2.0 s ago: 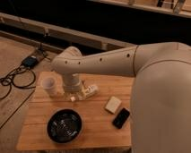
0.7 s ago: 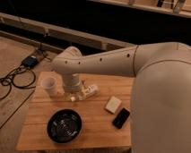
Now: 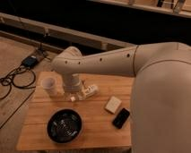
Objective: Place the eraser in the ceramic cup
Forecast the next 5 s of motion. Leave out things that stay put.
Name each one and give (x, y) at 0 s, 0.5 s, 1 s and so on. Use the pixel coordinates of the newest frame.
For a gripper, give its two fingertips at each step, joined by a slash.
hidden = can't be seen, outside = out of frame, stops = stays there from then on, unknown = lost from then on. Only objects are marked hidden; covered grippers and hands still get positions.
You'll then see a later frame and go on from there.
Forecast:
black eraser: (121, 118) (121, 118) (121, 118) (121, 118) (121, 118) (121, 118) (121, 118) (121, 118) (121, 117) (120, 112) (110, 99)
robot's right gripper: (66, 100)/(85, 98) (74, 97)/(92, 97) (87, 96)/(104, 98) (97, 102)/(114, 106) (102, 106)/(118, 112) (110, 108)/(125, 116) (114, 111)/(129, 120) (115, 115)/(131, 124) (119, 118)/(126, 122) (121, 113)/(122, 114) (111, 98)/(112, 99)

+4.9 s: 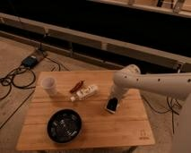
black eraser: (114, 101) (97, 88) (85, 79) (74, 74) (69, 72) (64, 69) (58, 68) (53, 68) (49, 70) (46, 73) (45, 75)
robot's right gripper: (114, 101)/(115, 101) (97, 89)/(99, 89) (85, 80)/(86, 80) (75, 76)/(76, 76) (68, 72)/(69, 72) (64, 71)/(65, 71) (58, 70)/(59, 69) (53, 70)/(54, 69) (49, 71)/(50, 71) (46, 74)/(46, 74) (43, 78)/(47, 75)

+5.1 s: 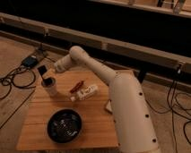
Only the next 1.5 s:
black eraser: (45, 76) (46, 76) (48, 81) (50, 85)
robot's right gripper: (42, 79)/(48, 75) (41, 81)/(50, 73) stops

